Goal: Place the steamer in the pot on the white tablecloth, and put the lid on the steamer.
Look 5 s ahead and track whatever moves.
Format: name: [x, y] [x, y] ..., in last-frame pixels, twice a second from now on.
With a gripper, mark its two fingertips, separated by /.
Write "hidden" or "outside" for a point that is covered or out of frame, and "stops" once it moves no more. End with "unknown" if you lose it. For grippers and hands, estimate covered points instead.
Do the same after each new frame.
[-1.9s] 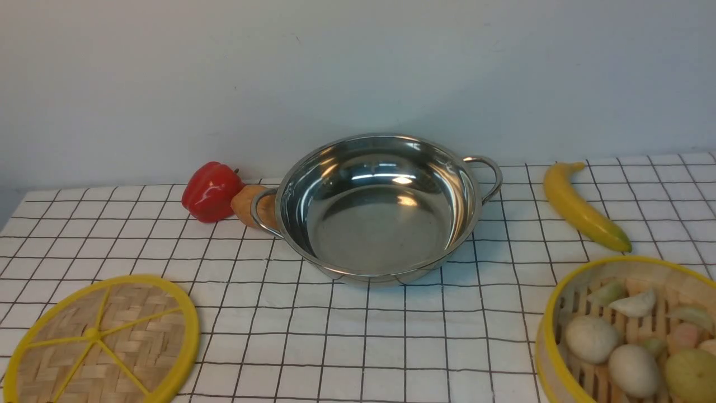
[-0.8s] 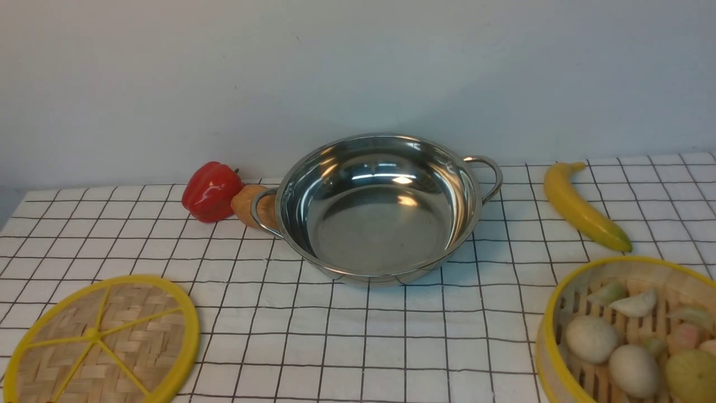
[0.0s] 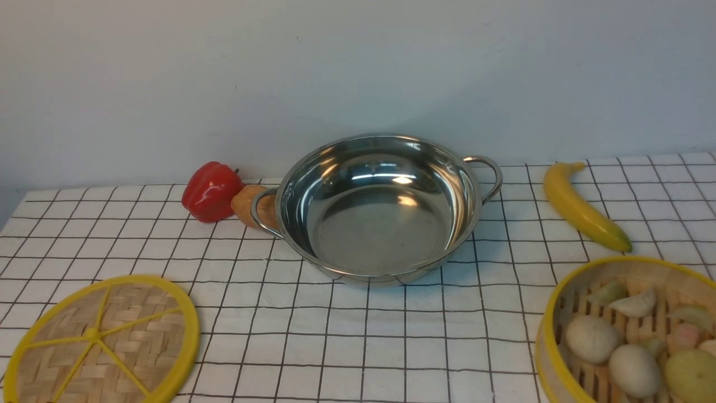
bamboo steamer basket with food: [646, 350] [646, 350] [646, 350] [646, 350] [646, 350] [647, 350] [639, 329] [615, 275] [531, 179] [416, 137] [392, 169]
robot's right gripper: outside [690, 305]/[712, 295] [626, 368]/[648, 358] [566, 383]/[590, 374] [552, 388]/[576, 380] [555, 390]/[571, 384] [575, 396]/[583, 393] [560, 293]/[568, 288] [500, 185]/[506, 179] [401, 181]/[404, 172] [380, 218]/[382, 210]

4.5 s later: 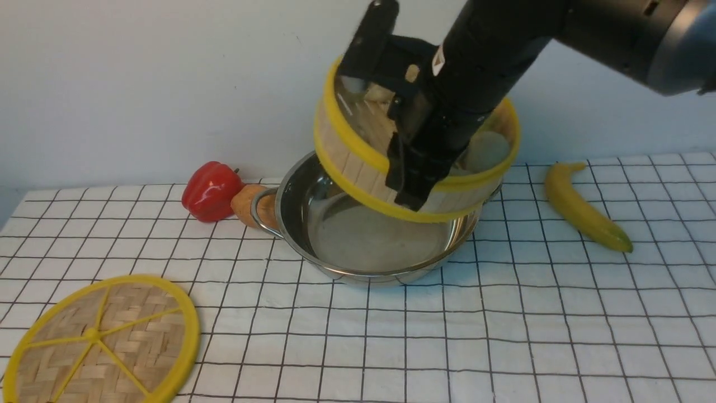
bamboo steamer basket with food: [416, 137] [392, 169] [382, 189] [378, 200] stops
robot's right gripper: [401, 181]/[404, 172] [380, 218]/[382, 210] [379, 235]/[379, 228] [382, 257]/[382, 249] [374, 268]/[375, 233] [375, 218]/[377, 181] outside outside outside outside outside

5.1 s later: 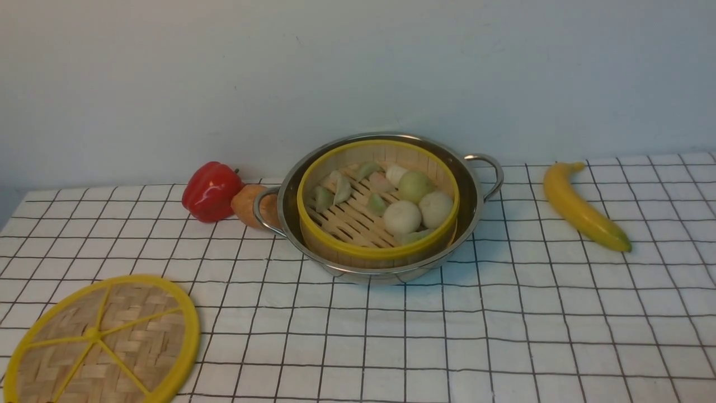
yellow-rimmed woven steamer lid: [101, 347] [101, 347] [101, 347] [101, 347] [101, 347] [101, 347] [101, 347] [101, 347] [101, 347] [92, 299] [185, 204]
robot's left gripper: outside outside outside outside outside/[13, 337] [4, 354]/[48, 358] [41, 323]/[73, 335] [56, 315]/[87, 316] [84, 331]/[109, 331] [79, 303]/[90, 304] [156, 146]/[162, 153]

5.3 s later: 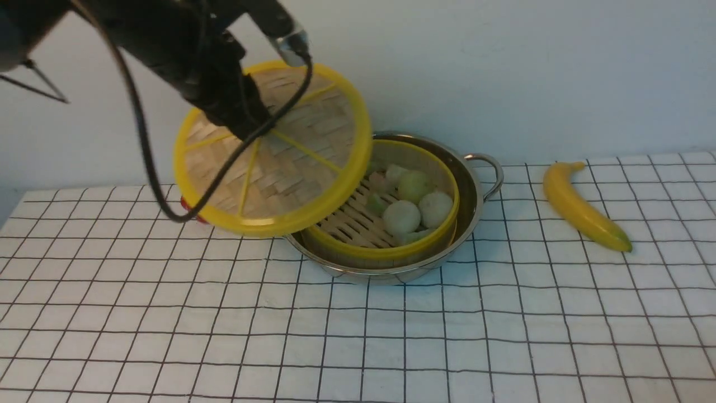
yellow-rimmed woven steamer lid: [273, 149] [326, 164] [372, 178] [374, 183] [376, 188] stops
robot's left gripper: [259, 121]/[264, 128] [358, 149]/[360, 157] [372, 152]/[373, 161] [378, 158]/[378, 166] [383, 166]/[383, 174] [373, 111]/[386, 157] outside outside outside outside outside

